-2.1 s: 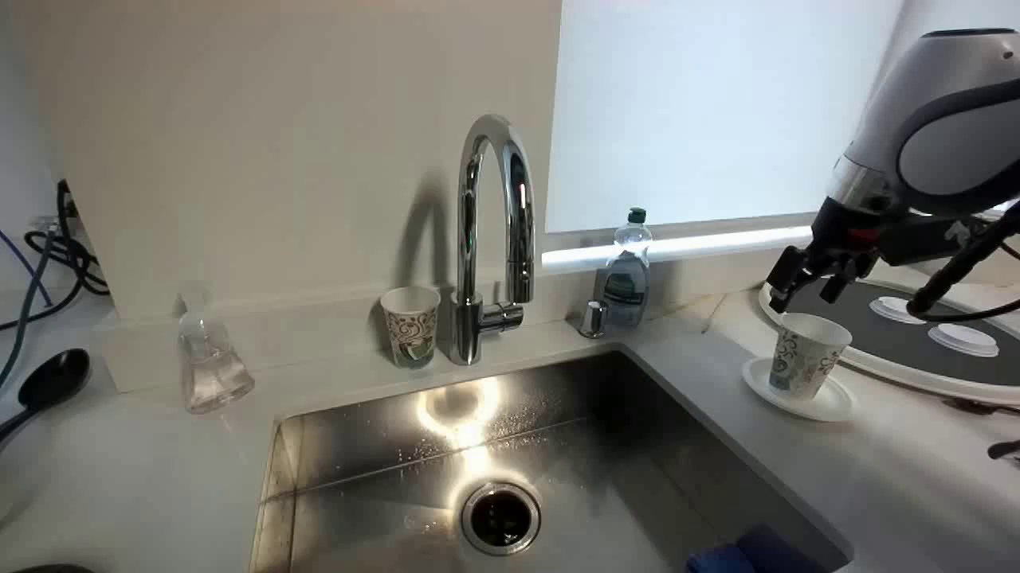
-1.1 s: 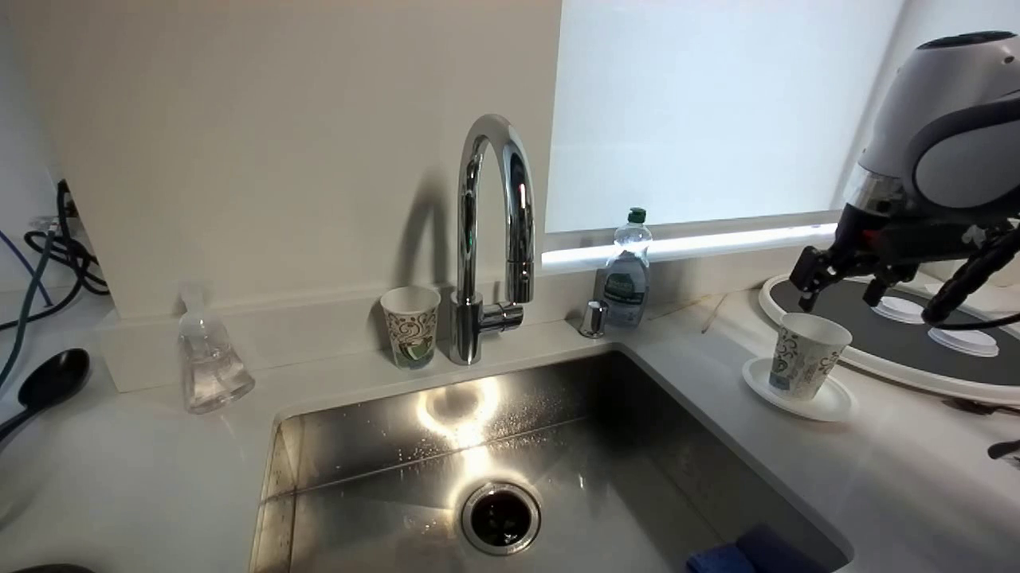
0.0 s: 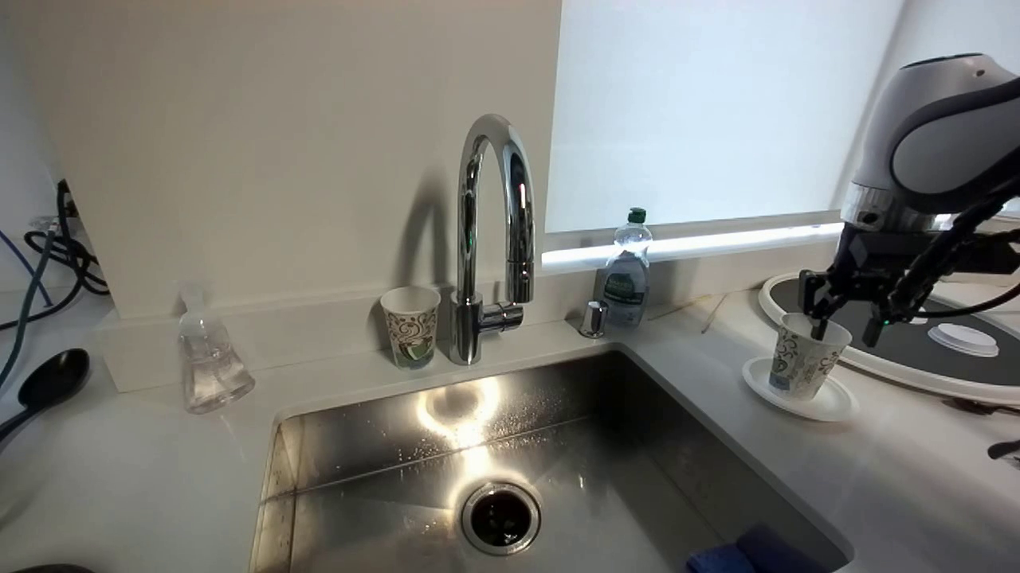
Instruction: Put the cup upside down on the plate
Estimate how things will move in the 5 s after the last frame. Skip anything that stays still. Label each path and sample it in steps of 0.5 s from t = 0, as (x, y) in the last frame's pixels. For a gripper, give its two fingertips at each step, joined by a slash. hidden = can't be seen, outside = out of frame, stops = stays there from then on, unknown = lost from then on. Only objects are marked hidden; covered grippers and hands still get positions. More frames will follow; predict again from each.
patterned paper cup: (806, 353) (783, 335) (759, 318) (732, 309) (702, 319) (699, 322) (706, 323) (705, 322) (717, 322) (724, 329) (731, 336)
gripper: (868, 343)/(819, 339) (831, 350)/(823, 349) (799, 315)/(797, 315) (757, 312)/(756, 312) (719, 326)/(718, 326) (731, 333)/(720, 329) (766, 343)/(724, 333) (786, 315)/(733, 312) (798, 308)/(745, 309) (812, 301)/(757, 306) (818, 292)/(760, 292)

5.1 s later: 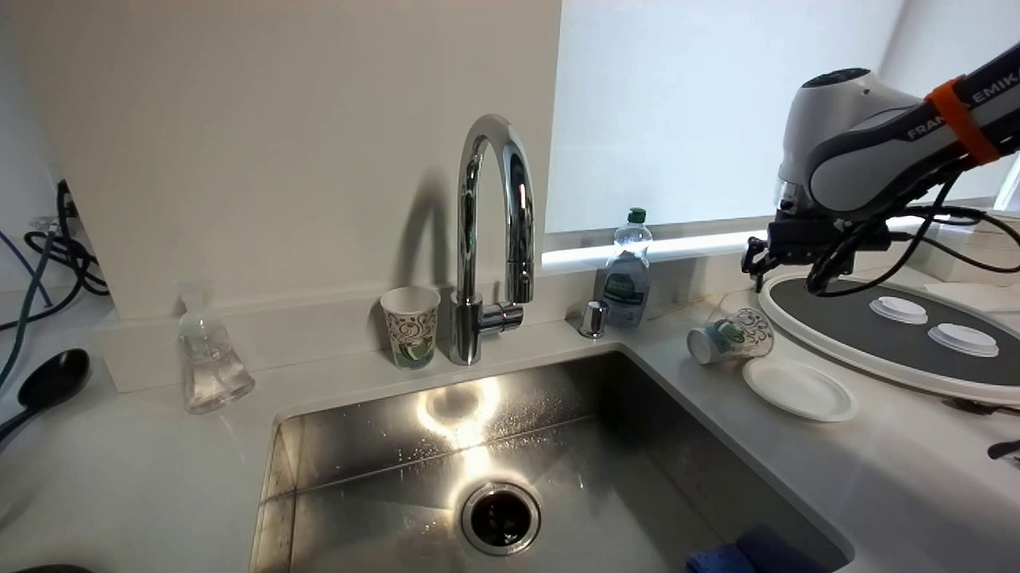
gripper: (819, 291)/(761, 290) (828, 288)/(764, 286) (800, 295)/(736, 286) (803, 298)/(739, 287) (781, 312)/(727, 294) (733, 321)/(692, 294) (725, 343)/(680, 314) (726, 345)/(680, 317) (729, 350)/(682, 323) (719, 351)/(690, 335) (707, 345)/(704, 343)

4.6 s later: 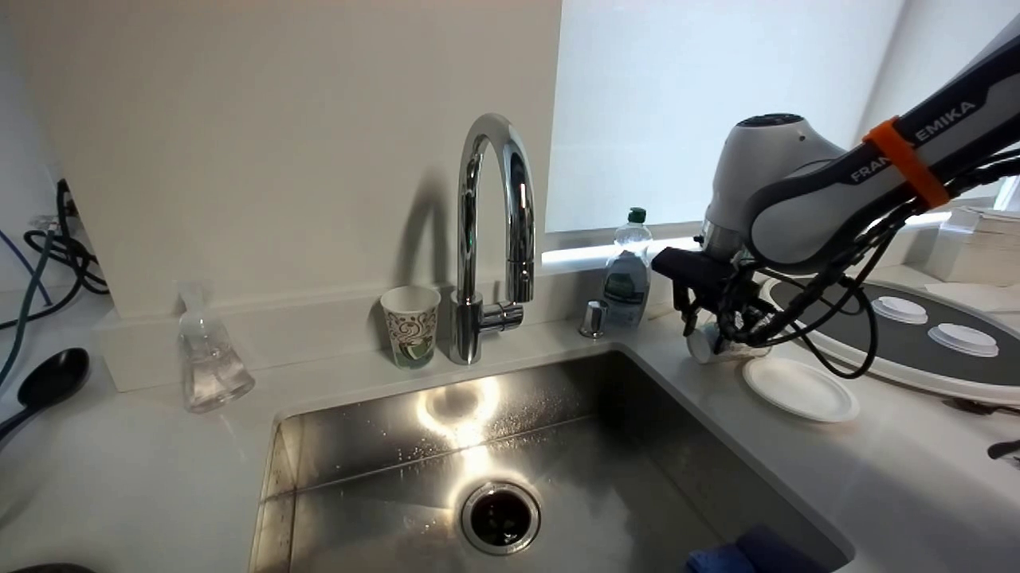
patterned paper cup: (732, 336) (741, 322) (750, 314) (754, 314) (754, 314) (754, 314) (754, 314) (754, 314) (754, 314) (759, 315) (765, 317)
gripper: (718, 351)/(690, 335) (706, 343)/(706, 342) (718, 322)/(699, 311) (739, 293)/(698, 272) (745, 286)/(700, 271) (750, 280)/(702, 275) (749, 280)/(701, 281) (751, 281)/(705, 286) (754, 283)/(712, 290) (751, 282)/(723, 289) (745, 281)/(732, 284)

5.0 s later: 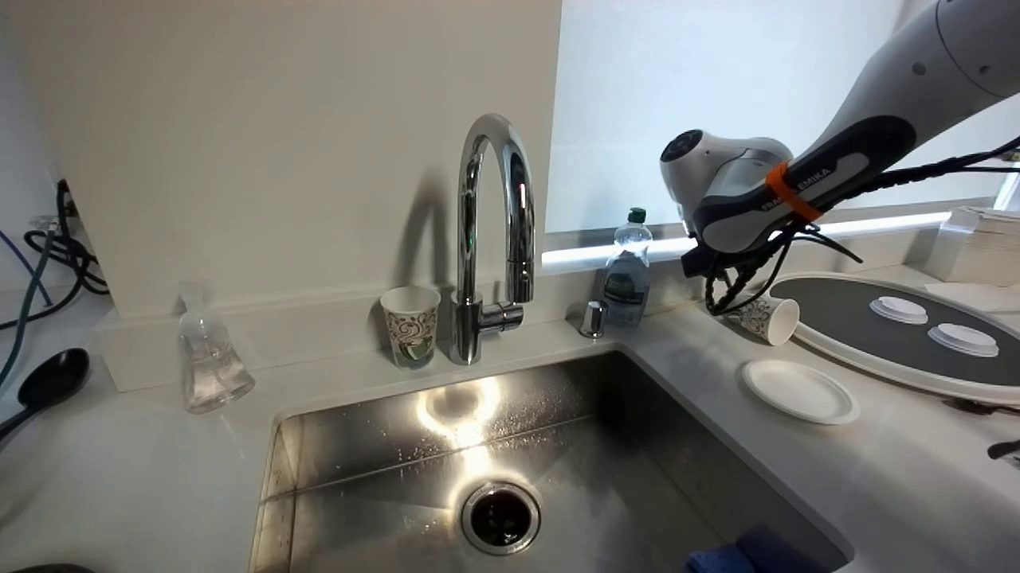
gripper: (745, 281)/(732, 284) (743, 277)/(734, 279) (758, 275)/(723, 284) (770, 275)/(724, 289) (777, 281)/(731, 296) (791, 277)/(747, 294) (793, 281)/(762, 294) (787, 281)/(742, 299) (781, 295)/(736, 308) (775, 306)/(732, 317) (769, 308)/(730, 317)

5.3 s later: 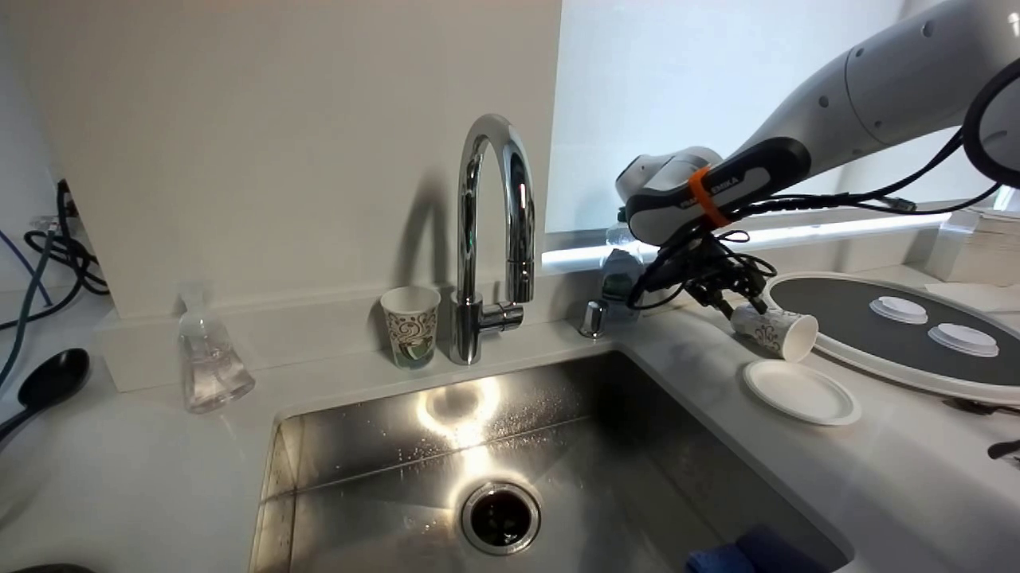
patterned paper cup: (776, 331) (776, 327) (776, 322) (777, 315) (781, 295) (770, 280) (771, 276) (794, 296) (815, 326) (799, 349) (788, 351)
gripper: (765, 309)/(736, 315) (757, 308)/(746, 310) (755, 305)/(749, 307) (756, 291)/(751, 292) (768, 269)/(763, 269) (763, 251)/(757, 250) (769, 244)/(764, 243) (807, 265)/(800, 262) (834, 293)/(827, 290) (816, 318)/(809, 314) (806, 322)/(800, 318)

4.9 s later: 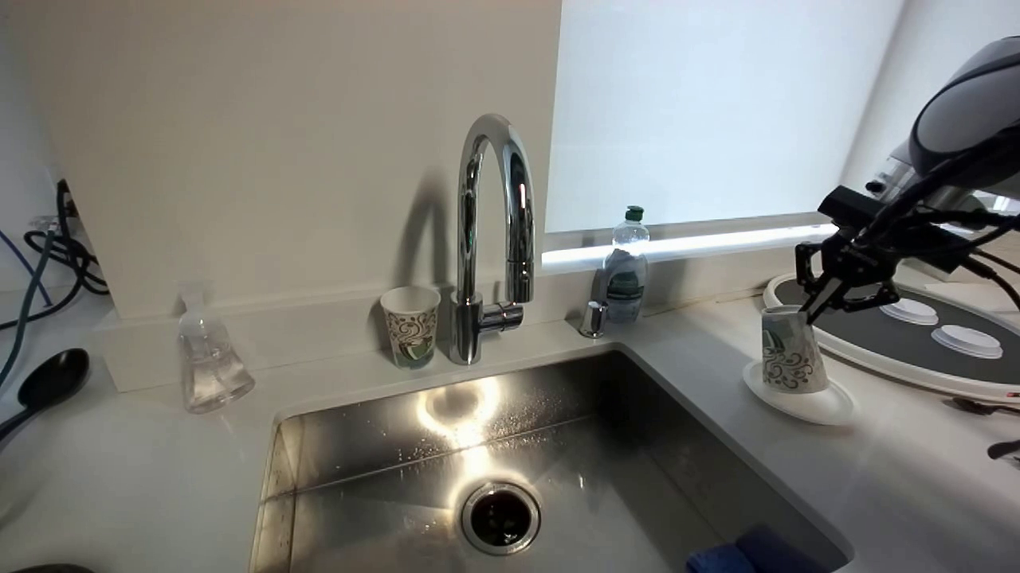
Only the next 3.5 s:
patterned paper cup: (792, 352) (779, 350) (770, 349) (772, 349) (775, 354) stops
small white paper plate: (798, 392) (791, 389) (781, 374) (776, 382) stops
gripper: (809, 322)/(802, 318) (797, 323)/(791, 319) (788, 322)/(783, 317) (791, 321)/(785, 316) (809, 328)/(776, 304) (828, 326)/(775, 288) (842, 323)/(780, 291) (844, 300)/(779, 276)

